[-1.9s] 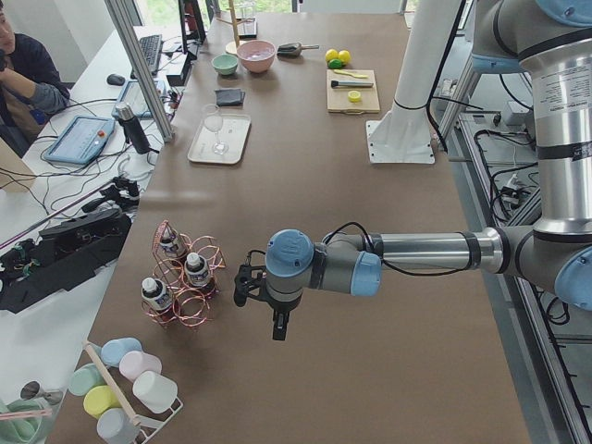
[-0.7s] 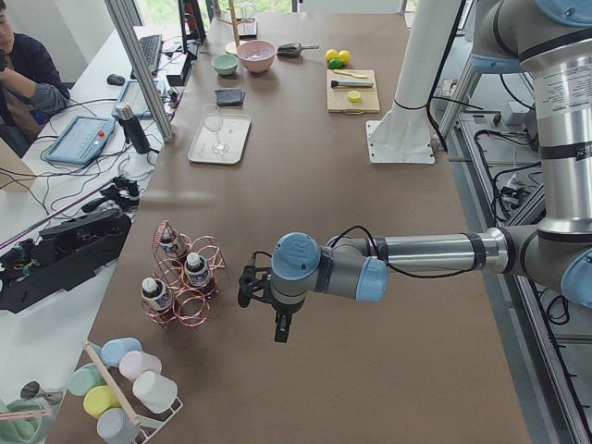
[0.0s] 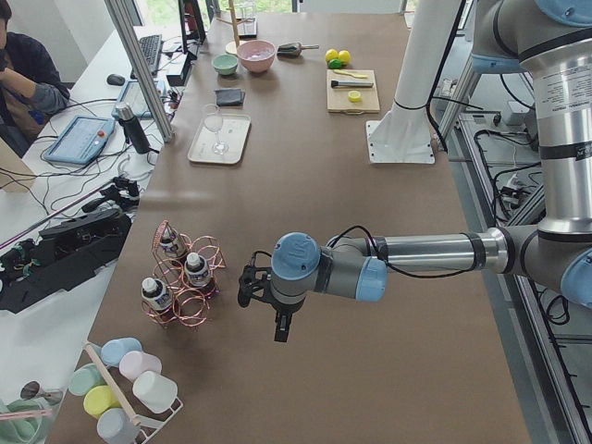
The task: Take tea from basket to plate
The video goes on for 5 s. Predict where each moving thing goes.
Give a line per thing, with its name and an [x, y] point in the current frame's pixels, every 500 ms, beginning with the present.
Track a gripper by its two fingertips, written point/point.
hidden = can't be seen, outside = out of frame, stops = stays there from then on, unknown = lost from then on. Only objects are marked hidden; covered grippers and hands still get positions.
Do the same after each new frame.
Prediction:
robot's left gripper: [280, 333]/[286, 299] [281, 333]/[286, 299] [280, 332]/[285, 298] [283, 329]/[288, 295] [282, 325]/[287, 291] [262, 310]/[274, 278] [221, 286]/[250, 263] [173, 254]/[214, 246] [138, 226]/[178, 226] [131, 225]/[167, 225] [137, 236]/[171, 236]

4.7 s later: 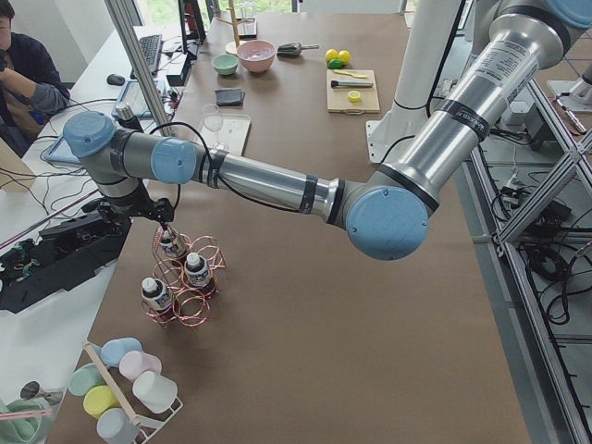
copper wire basket: [185, 277] [185, 277] [185, 277] [186, 276] [188, 276] [199, 259] [222, 219] [245, 183] [267, 156] [282, 138] [283, 133]
tea bottle with white cap: [173, 249] [173, 249] [173, 249] [174, 249] [176, 248] [186, 231] [208, 194] [230, 160] [254, 135] [270, 118] [272, 113]
tea bottle with white cap: [199, 275] [199, 275] [199, 275] [200, 274] [203, 271] [213, 253] [234, 214] [255, 178] [277, 152] [291, 133] [292, 129]
tea bottle with white cap: [158, 298] [158, 298] [158, 298] [159, 298] [162, 297] [174, 279] [199, 238] [224, 201] [249, 172] [266, 151] [268, 145]
robot's left gripper: [131, 228]/[166, 228] [142, 239]/[176, 240] [148, 239]/[177, 240] [154, 242]/[175, 242] [161, 240]/[170, 240] [165, 220]/[173, 220] [186, 173]/[194, 173] [220, 131]/[228, 131] [251, 103]/[258, 104] [275, 91]/[281, 91] [284, 81]/[290, 81]
robot's right gripper: outside outside outside outside outside outside outside outside outside [297, 11]/[298, 2] [280, 29]/[277, 20]

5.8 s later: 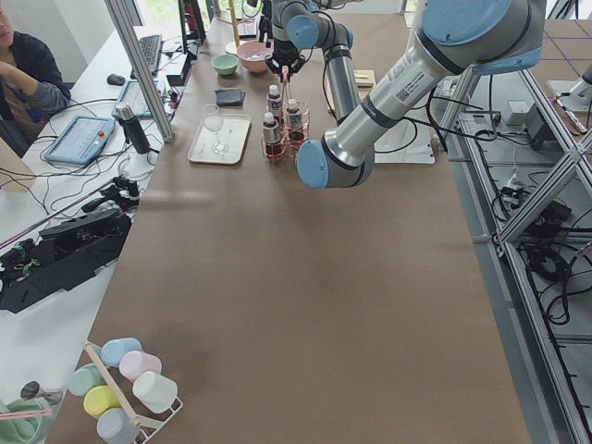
tea bottle with white cap: [275, 106] [276, 106] [278, 106] [279, 106] [279, 107] [279, 108] [278, 108] [276, 107] [273, 102] [270, 92] [262, 75]
robot's right gripper: [267, 44]/[261, 39] [275, 60]/[265, 56] [280, 76]/[269, 70] [281, 82]/[270, 75] [285, 90]/[274, 81] [283, 93]/[272, 84] [280, 93]/[273, 87] [277, 93]/[273, 89] [271, 84]/[267, 81] [269, 74]/[265, 71] [259, 46]/[255, 43]

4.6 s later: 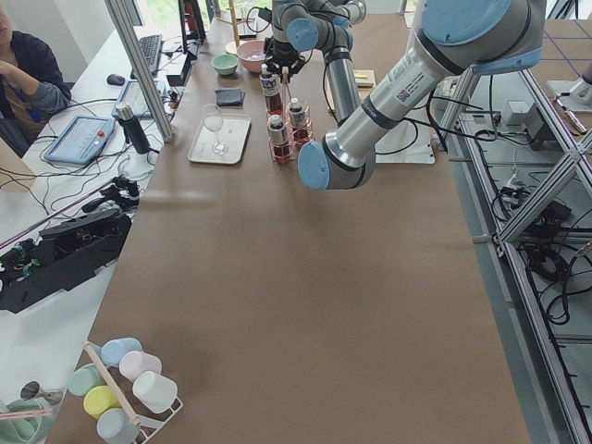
copper wire basket: [290, 128] [290, 128] [286, 128] [279, 128] [271, 128] [254, 154] [236, 181] [218, 213] [201, 255] [200, 267] [198, 279]
tea bottle with white cap: [270, 90] [260, 73] [246, 71] [228, 78] [211, 85] [214, 93] [219, 101] [222, 107] stops
tea bottle with white cap: [299, 122] [299, 122] [294, 122] [287, 123] [280, 123] [263, 149] [246, 176] [228, 208] [213, 249] [211, 260] [209, 272]
tea bottle with white cap: [278, 138] [278, 138] [273, 138] [265, 138] [257, 139] [237, 167] [217, 197] [196, 232] [177, 275] [175, 288] [173, 301]
robot's left gripper: [282, 83]/[288, 83] [282, 83]/[288, 83] [282, 84]/[288, 84] [277, 82]/[283, 82] [265, 83]/[271, 83] [247, 96]/[254, 97] [222, 123]/[229, 123] [191, 170]/[200, 171] [175, 219]/[183, 219] [171, 243]/[180, 243] [168, 250]/[177, 250]
robot's right gripper: [268, 69]/[264, 66] [257, 43]/[254, 40] [240, 38]/[237, 35] [212, 47]/[209, 44] [206, 61]/[204, 58] [214, 78]/[212, 73] [217, 84]/[215, 80] [219, 88]/[217, 83] [222, 88]/[216, 76] [219, 68]/[213, 57] [245, 38]/[244, 28]

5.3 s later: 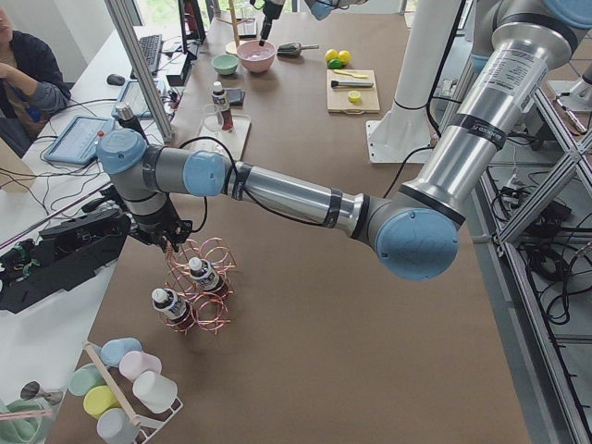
robot's left gripper: [168, 250]/[177, 250] [167, 249]/[176, 249] [168, 249]/[176, 249] [159, 248]/[184, 247] [153, 245]/[192, 239] [191, 271]/[225, 253] [223, 285]/[246, 256] [243, 301]/[255, 267] [262, 326]/[270, 291] [276, 338]/[279, 303] [276, 329]/[278, 294]
robot's right gripper: [260, 42]/[261, 32] [281, 36]/[282, 26] [285, 8]/outside outside [292, 5]/outside stops

